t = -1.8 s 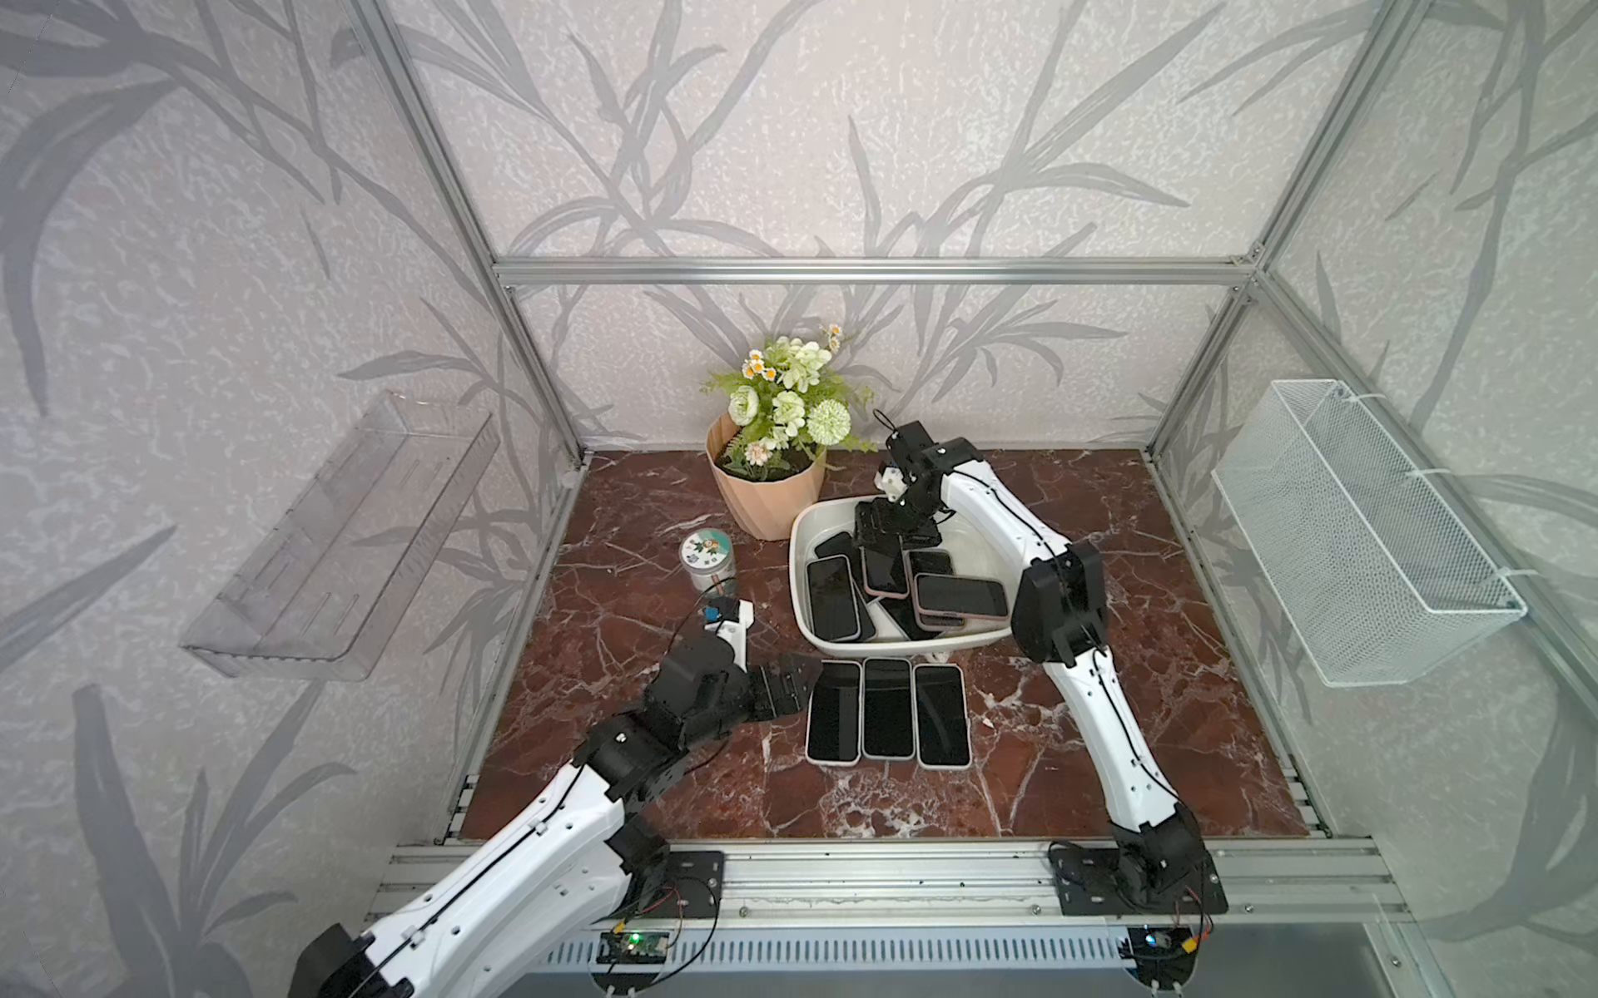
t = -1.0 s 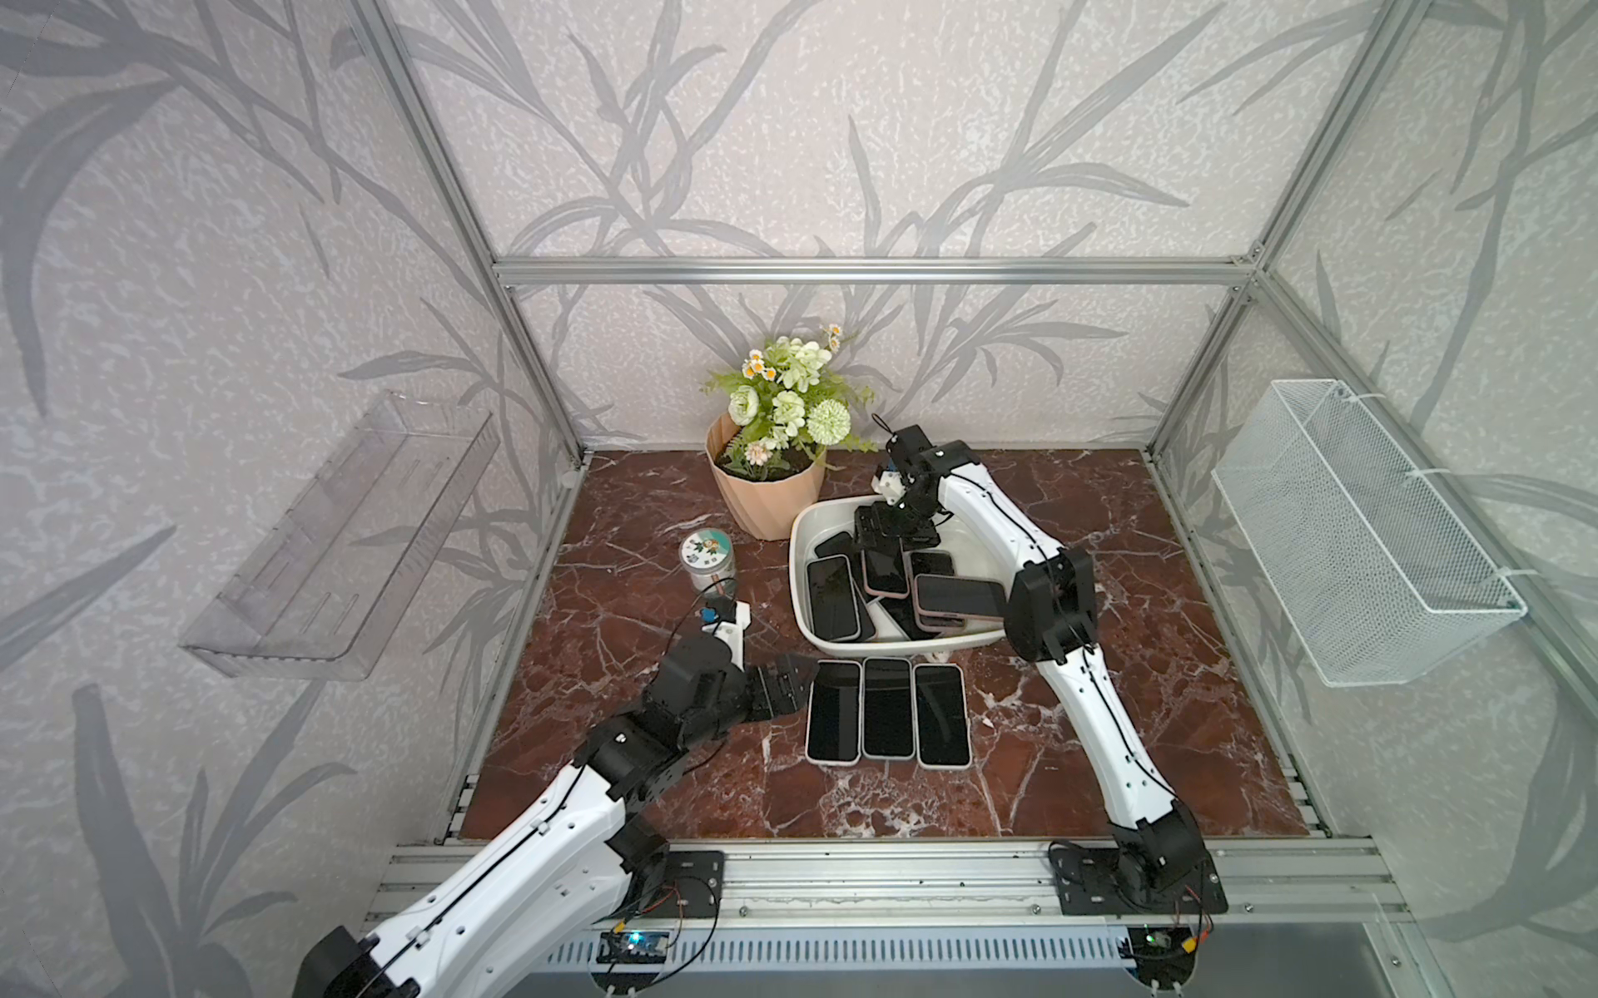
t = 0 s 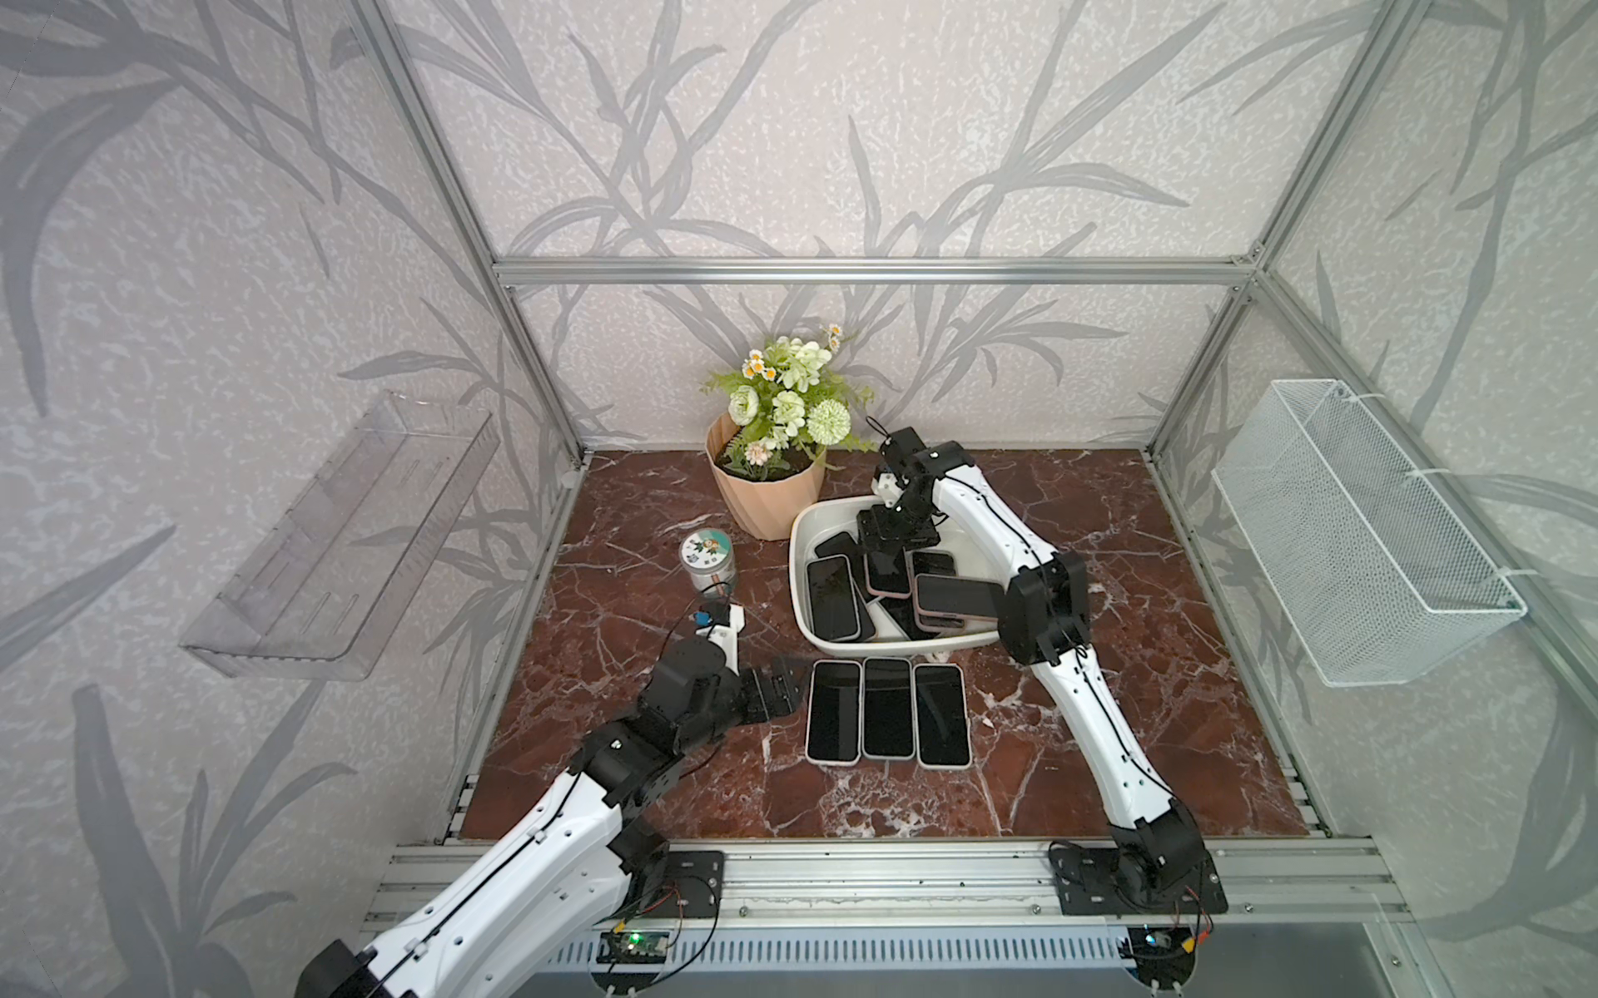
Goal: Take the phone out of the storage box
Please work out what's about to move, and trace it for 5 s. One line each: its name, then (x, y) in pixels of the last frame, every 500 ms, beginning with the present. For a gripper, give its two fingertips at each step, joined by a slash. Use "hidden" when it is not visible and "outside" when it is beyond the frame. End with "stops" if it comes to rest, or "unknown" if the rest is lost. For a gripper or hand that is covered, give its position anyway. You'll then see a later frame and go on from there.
black phone with pink edge: (884, 559) (886, 559) (886, 562) (886, 566) (948, 600) (994, 645) (1015, 690) (1015, 727) (1012, 732) (1001, 719) (1001, 714)
robot's left gripper: (757, 674)/(810, 665) (756, 673)/(809, 663) (760, 667)/(809, 657) (796, 676)/(842, 670) (837, 679)/(887, 679) (866, 669)/(916, 669) (882, 675)/(933, 672) (892, 689)/(944, 686) (870, 671)/(922, 675) (823, 658)/(876, 664) (820, 662)/(875, 668)
robot's right gripper: (860, 551)/(904, 548) (861, 549)/(900, 548) (835, 524)/(873, 526) (847, 527)/(883, 534) (922, 564)/(959, 573) (971, 607)/(1011, 617) (989, 644)/(1032, 654) (989, 693)/(1034, 704) (983, 704)/(1030, 711) (972, 694)/(1020, 697) (971, 692)/(1019, 691)

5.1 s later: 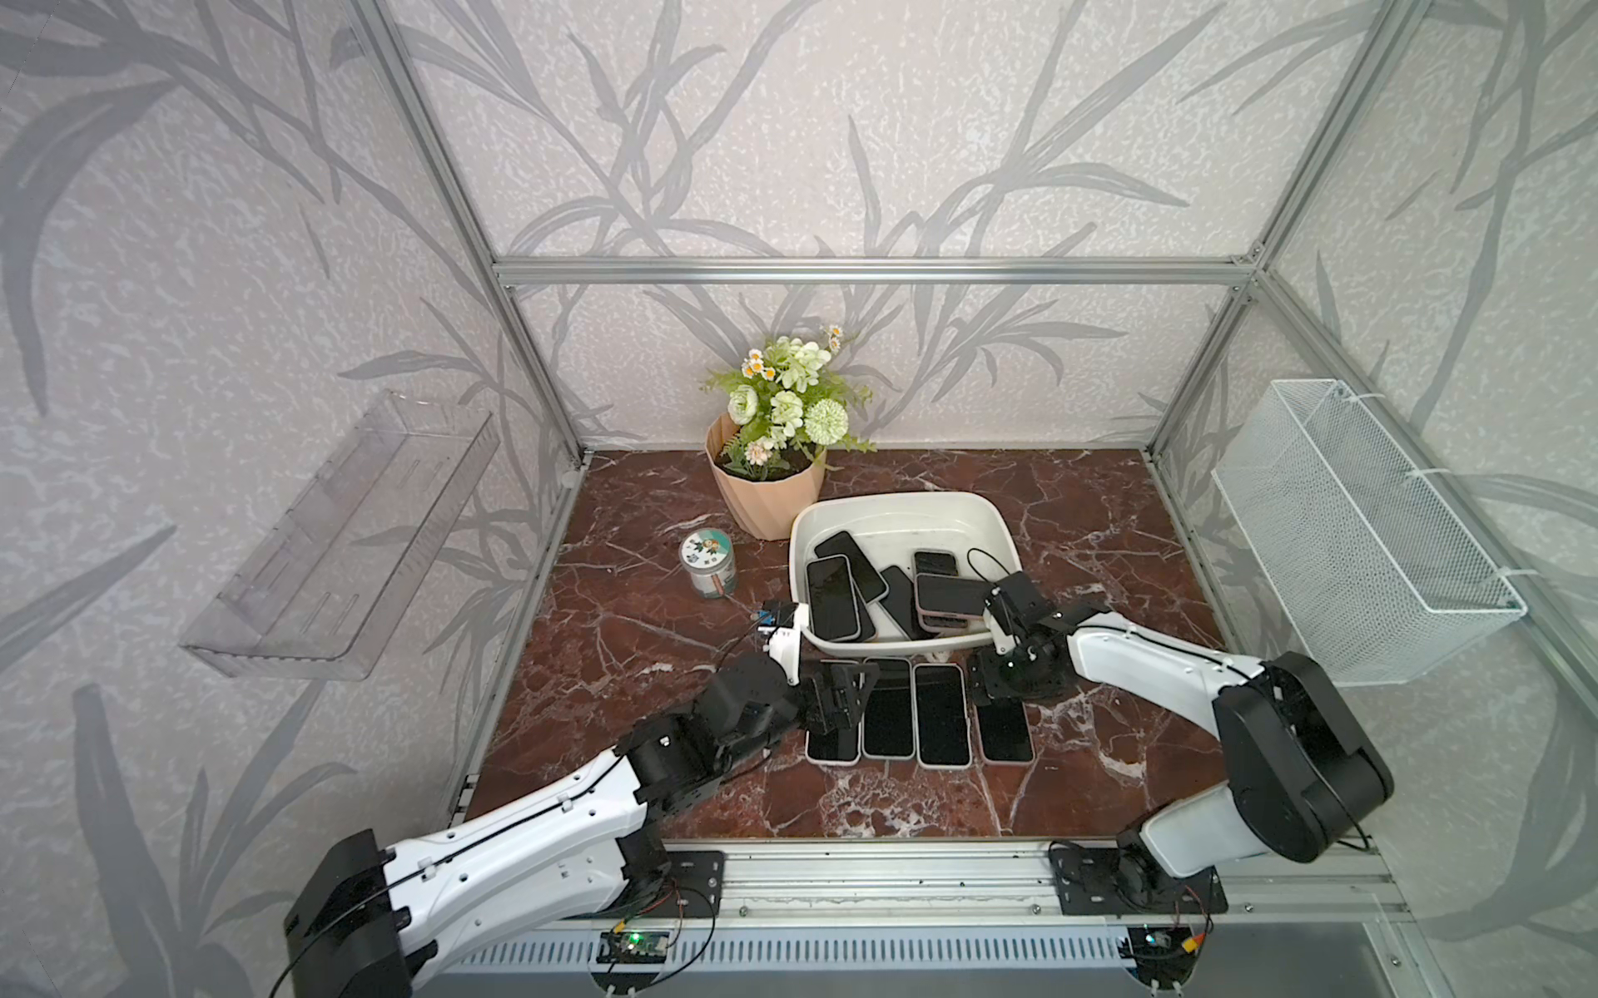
robot's left gripper: (821, 664)/(876, 670) (821, 664)/(876, 670) (820, 663)/(875, 668) (808, 658)/(865, 661) (771, 647)/(823, 629) (760, 659)/(806, 635) (755, 671)/(799, 646) stops
robot's right gripper: (970, 693)/(1018, 691) (962, 694)/(1016, 692) (956, 687)/(1010, 697) (964, 617)/(1021, 615) (871, 587)/(920, 580) (829, 584)/(868, 585) (817, 565)/(847, 568) (824, 566)/(847, 570) (825, 566)/(847, 570) (822, 563)/(845, 567) (816, 561)/(834, 565)

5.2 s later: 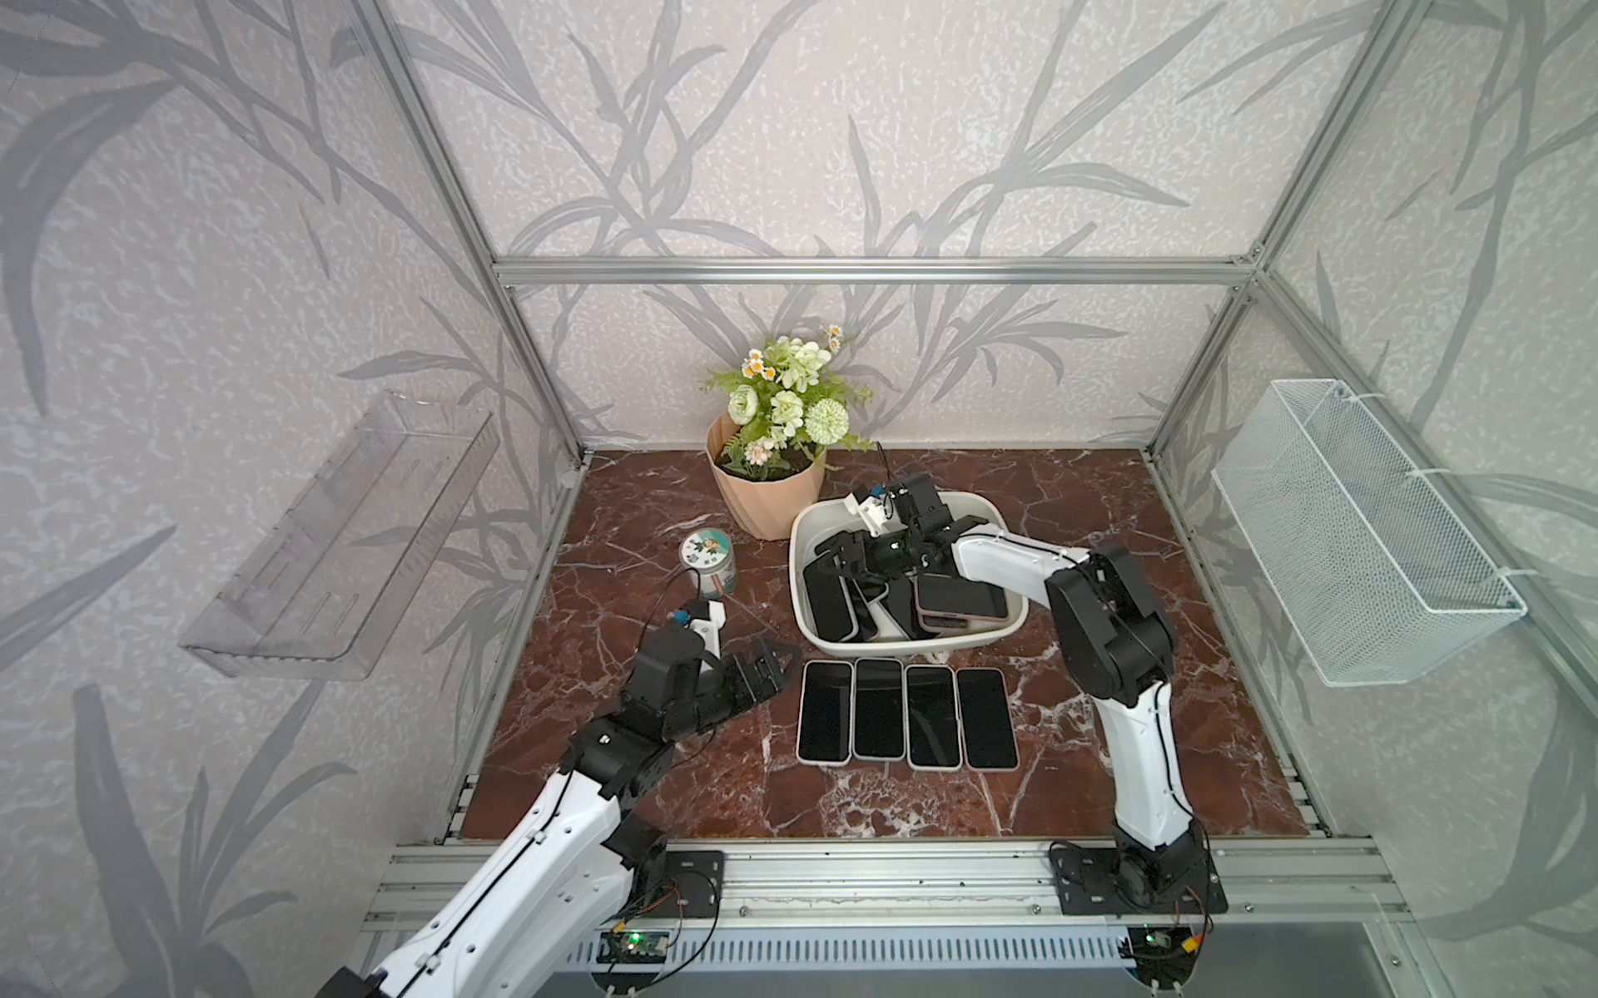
black phone with pale edge: (829, 599) (830, 597) (831, 595) (869, 558) (963, 569) (1051, 665) (1049, 703) stops
robot's left gripper: (756, 677)/(799, 651) (755, 680)/(798, 653) (754, 679)/(797, 653) (754, 679)/(796, 653) (793, 687)/(838, 669) (832, 669)/(880, 660) (823, 663)/(872, 655) stops
robot's right gripper: (817, 567)/(835, 571) (828, 588)/(843, 590) (828, 595)/(833, 595) (855, 562)/(860, 564) (971, 536)/(976, 538) (1055, 675)/(1063, 678) (1042, 703)/(1049, 706) (1032, 700)/(1039, 702) (1025, 697)/(1036, 699) (1017, 697)/(1052, 704) (1014, 701)/(1053, 709)

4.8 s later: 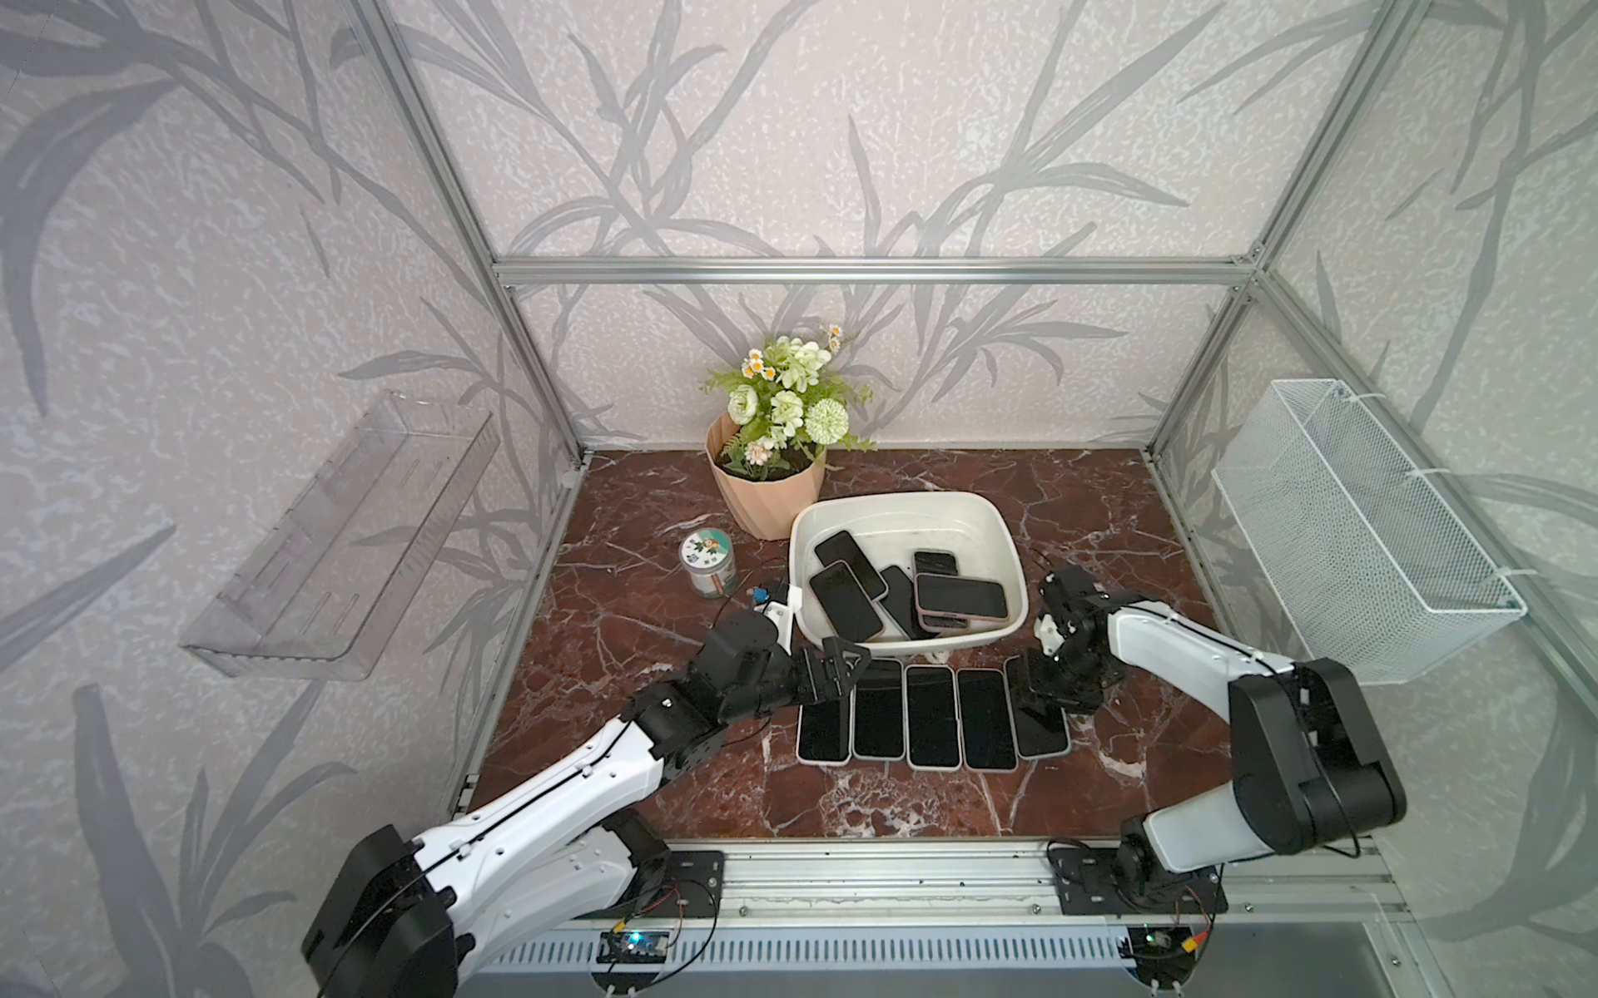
phone in pink case: (961, 596) (961, 596) (961, 596) (961, 596) (961, 596) (961, 593) (957, 583) (958, 578) (959, 576) (954, 567) (979, 554)
robot's left gripper: (819, 664)/(869, 655) (818, 668)/(869, 658) (809, 658)/(861, 648) (780, 644)/(830, 629) (765, 657)/(813, 638) stops
robot's right gripper: (1016, 703)/(1053, 710) (1006, 695)/(1067, 706) (1030, 635)/(1094, 646) (929, 603)/(980, 596) (931, 630)/(969, 591) (937, 613)/(962, 568) (937, 596)/(960, 556) (932, 590)/(959, 556) (930, 587)/(956, 561) (932, 580)/(959, 559) (924, 536)/(955, 526)

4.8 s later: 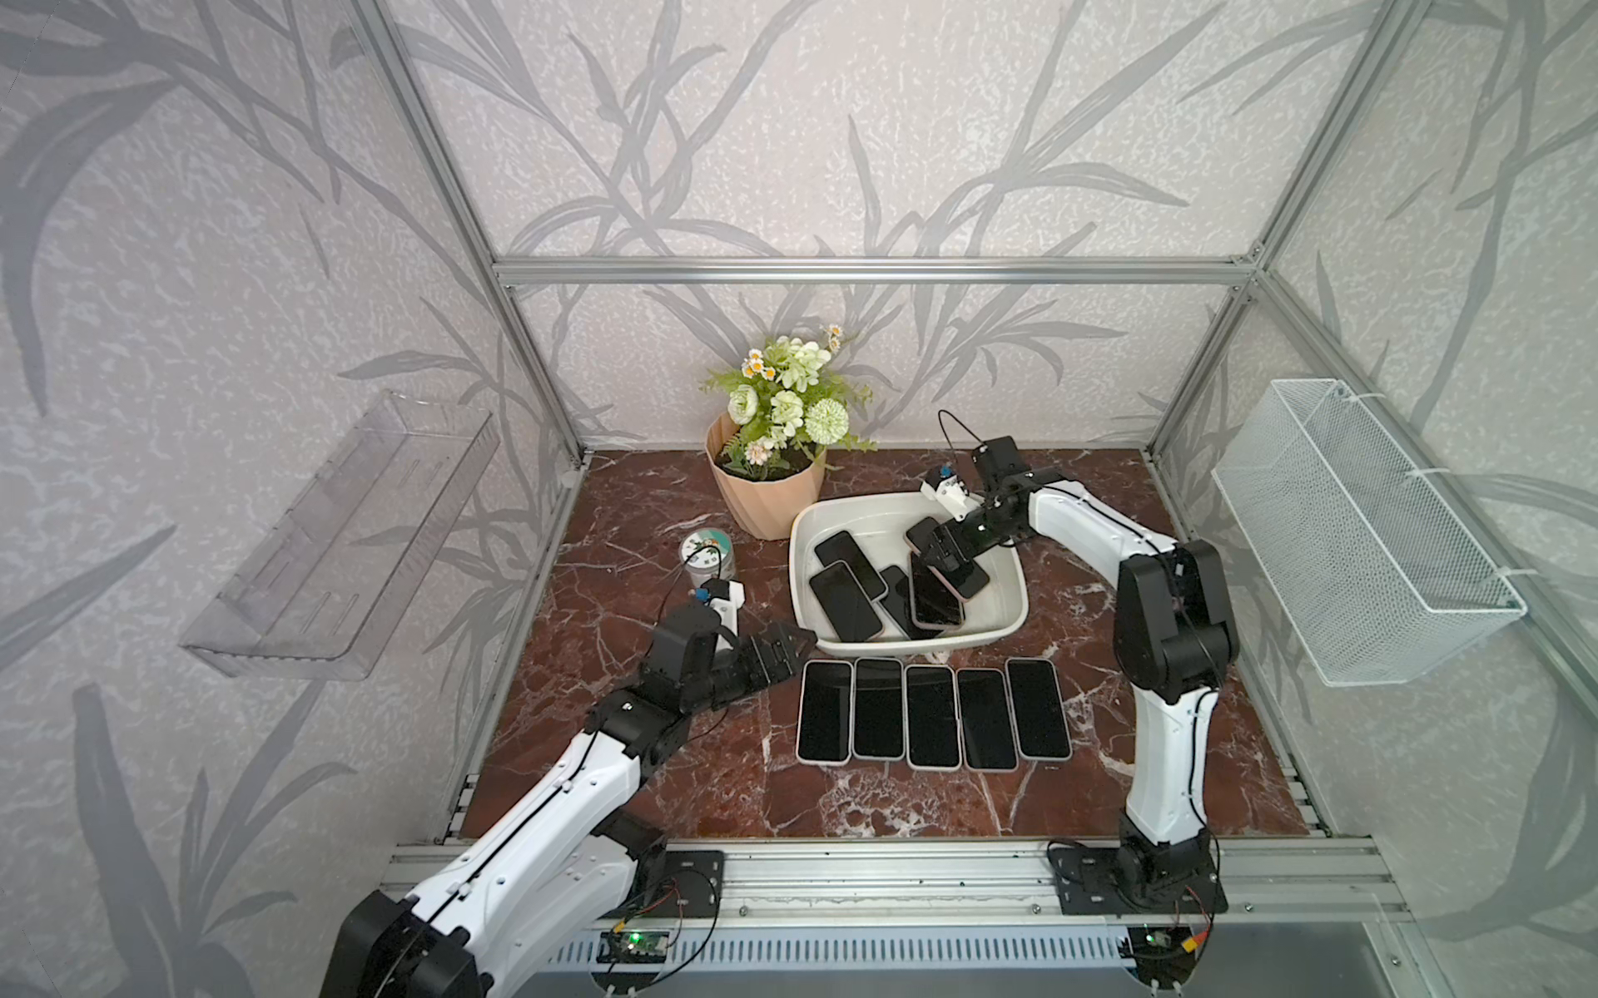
phone in pink case: (949, 556) (1012, 552) (1069, 573) (1096, 642) (1097, 671) (1092, 679) (1086, 678) stops
robot's left gripper: (769, 657)/(814, 636) (790, 662)/(833, 644) (837, 662)/(884, 651) (841, 644)/(889, 635) (844, 630)/(892, 622) (837, 629)/(887, 620) (833, 626)/(882, 617) (831, 626)/(881, 617) (830, 626)/(880, 617) (818, 625)/(871, 619) (774, 631)/(827, 622)
robot's right gripper: (923, 559)/(953, 543) (951, 525)/(983, 524) (1049, 561)/(1091, 568) (1069, 631)/(1120, 633) (1062, 665)/(1111, 664) (1060, 671)/(1108, 670) (1050, 667)/(1110, 668) (1044, 647)/(1100, 668) (1051, 619)/(1106, 645) (991, 531)/(1042, 535) (918, 579)/(972, 578)

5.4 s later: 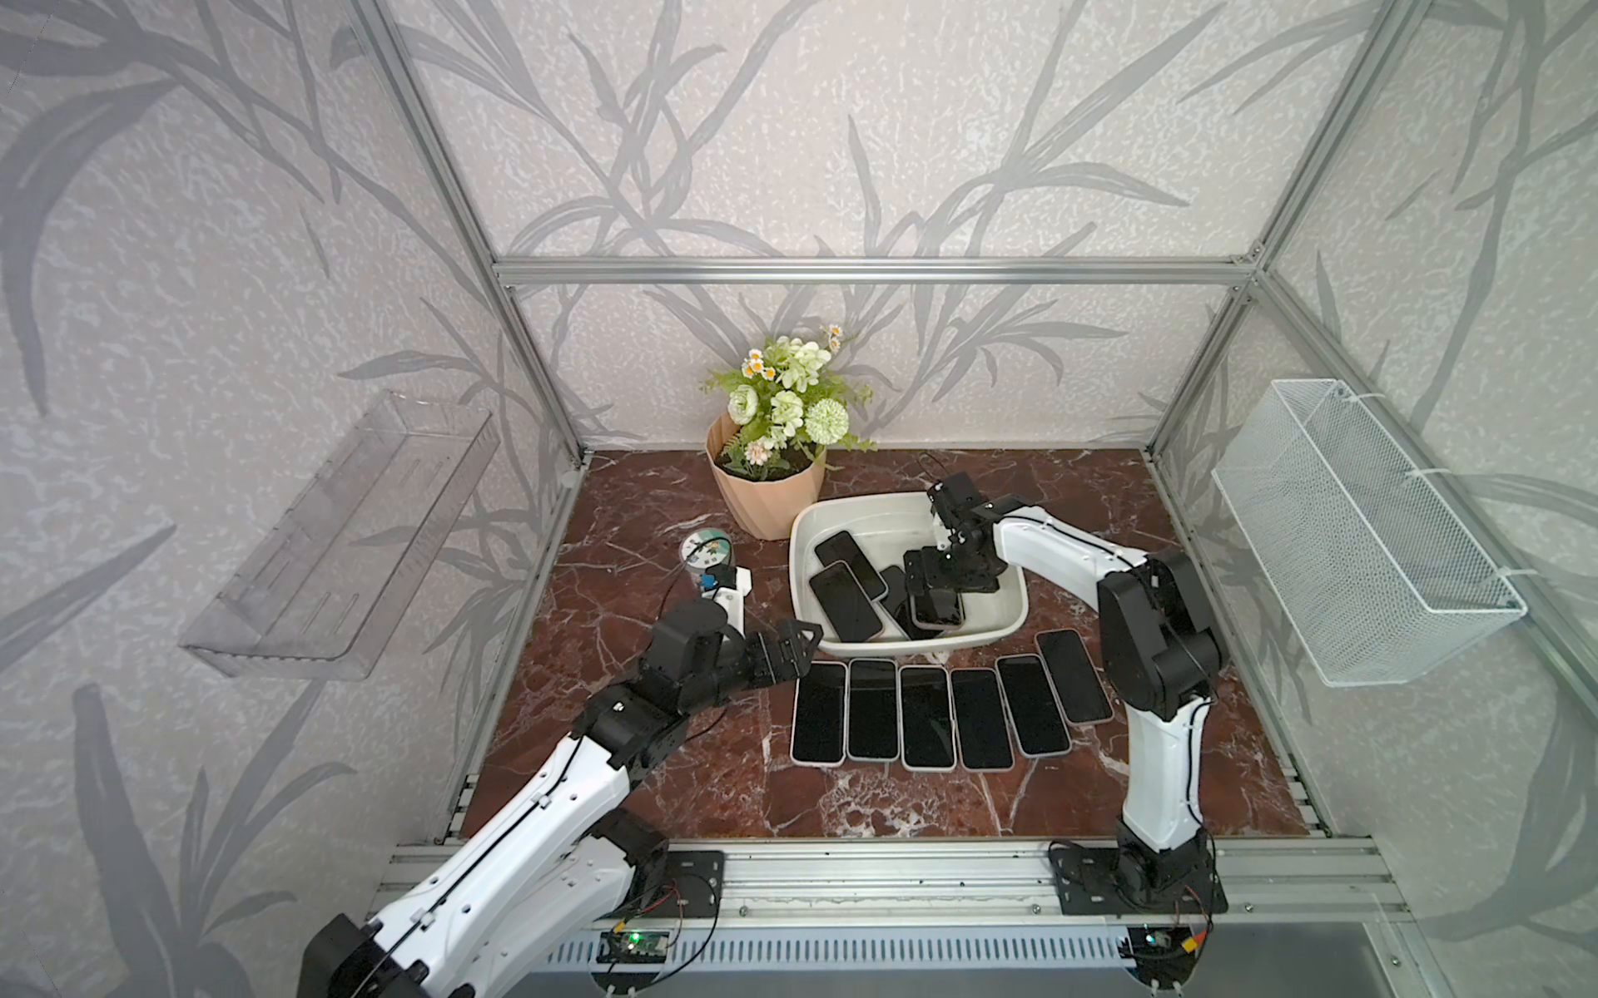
small phone with pink edge: (934, 589) (934, 589) (937, 589) (939, 583) (947, 565) (1025, 584) (1103, 603) (1121, 629) (1121, 644) stops
robot's left gripper: (767, 641)/(820, 630) (763, 649)/(815, 637) (761, 656)/(812, 642) (759, 656)/(810, 643) (773, 655)/(820, 642) (787, 656)/(834, 646) (815, 629)/(861, 620) stops
robot's right gripper: (907, 588)/(962, 586) (902, 578)/(954, 577) (906, 583)/(958, 576) (911, 583)/(956, 576) (902, 522)/(948, 522) (1015, 495)/(1062, 506) (1083, 582)/(1139, 577) (1089, 623)/(1141, 610) (1089, 642)/(1139, 626) stops

